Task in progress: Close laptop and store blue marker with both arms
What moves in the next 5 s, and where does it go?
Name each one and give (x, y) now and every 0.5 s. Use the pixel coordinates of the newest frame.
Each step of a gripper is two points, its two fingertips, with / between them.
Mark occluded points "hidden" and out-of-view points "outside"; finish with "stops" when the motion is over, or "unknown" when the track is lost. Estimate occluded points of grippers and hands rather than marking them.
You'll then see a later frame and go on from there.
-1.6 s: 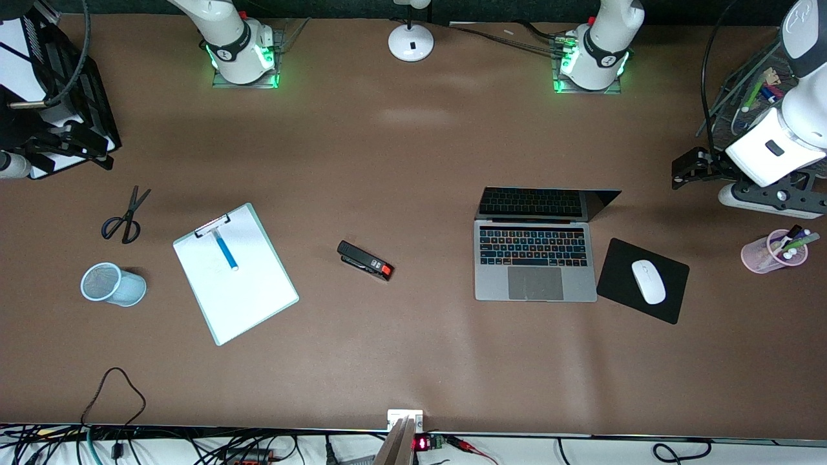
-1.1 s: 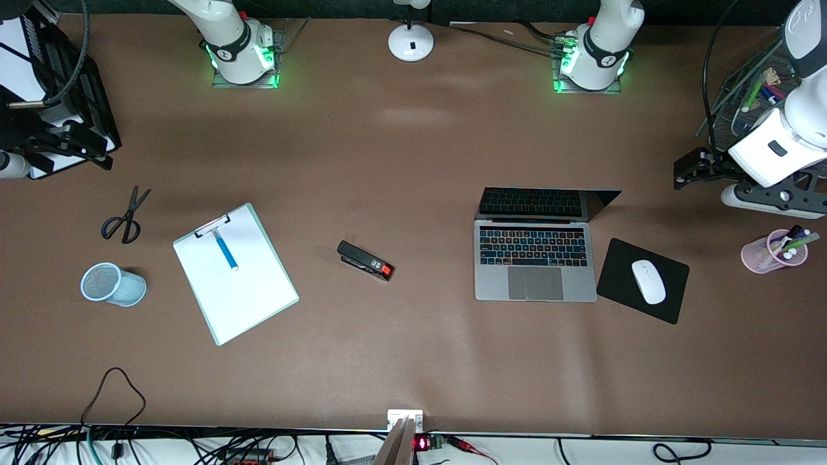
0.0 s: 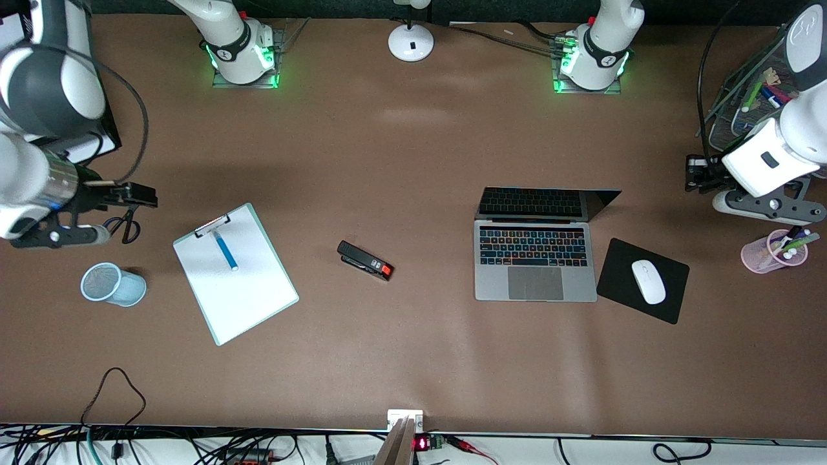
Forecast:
silver laptop: (539, 244) (539, 244) (539, 244) (539, 244) (539, 244) (538, 249) (538, 257) stops
robot's left gripper: (685, 186)/(700, 188) (654, 174)/(655, 174) (609, 170)/(610, 170) (563, 172)/(563, 172) (554, 175)/(555, 176) (550, 189)/(551, 190) (553, 215)/(553, 215) (555, 249)/(556, 249) (547, 271)/(548, 271) (539, 275)/(540, 276) (535, 274)/(535, 275)
robot's right gripper: (108, 206)/(153, 203) (140, 235)/(181, 225) (169, 256)/(204, 244) (197, 265)/(225, 251) (207, 268)/(228, 253) (215, 269)/(231, 257) (223, 272)/(235, 263) stops

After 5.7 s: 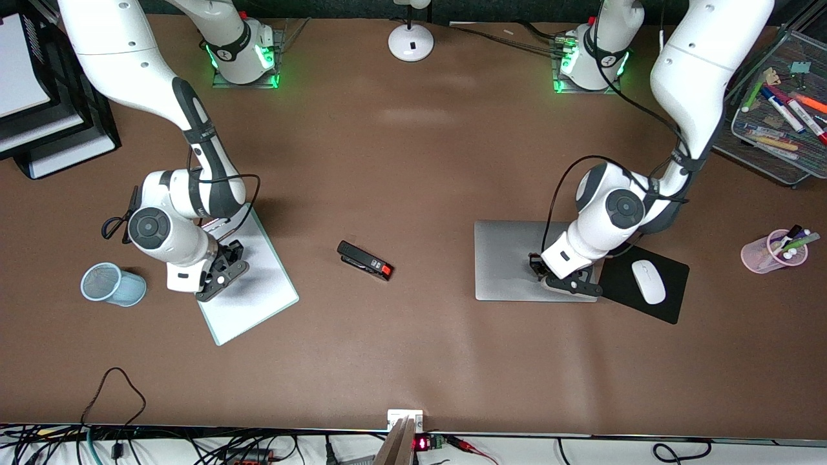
blue marker: hidden hidden hidden (101, 273) (73, 259) (33, 250) (68, 264) (86, 269) (104, 275) stops
robot's left gripper: (540, 276)/(540, 276) (571, 253)/(572, 253) (598, 217)/(616, 219) (617, 195)/(667, 200) (687, 160)/(740, 164) (677, 161)/(728, 165) (679, 176)/(730, 181) stops
robot's right gripper: (228, 271)/(233, 267) (208, 279)/(214, 274) (164, 281)/(171, 275) (109, 281)/(116, 275) (82, 266)/(88, 258) (50, 250)/(56, 242) (72, 261)/(77, 254) (88, 266)/(93, 259) (105, 272)/(109, 265) (87, 281)/(108, 249) (84, 278)/(103, 237)

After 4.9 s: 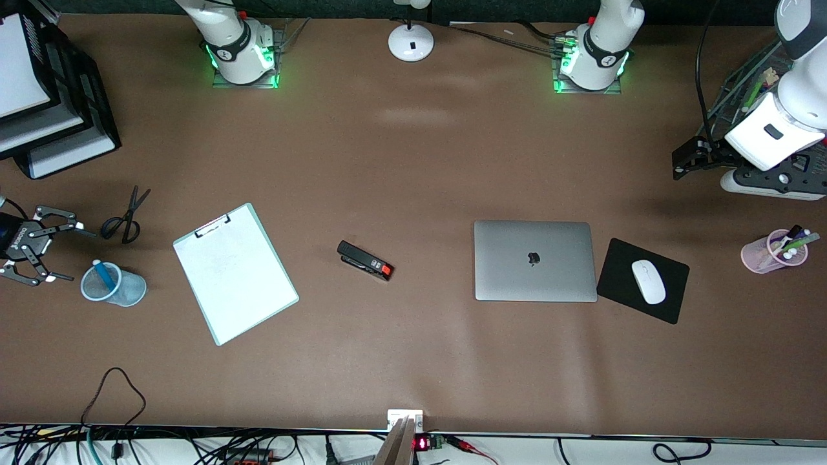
robot's right gripper: (79, 277)/(99, 238) (103, 283)/(122, 241) (108, 269)/(141, 234) (131, 235)/(171, 210) (146, 221)/(191, 203) (120, 216)/(168, 202) (54, 200)/(112, 194) (54, 199)/(112, 194) (46, 209)/(105, 203) (49, 188)/(105, 183) (52, 170)/(107, 164)

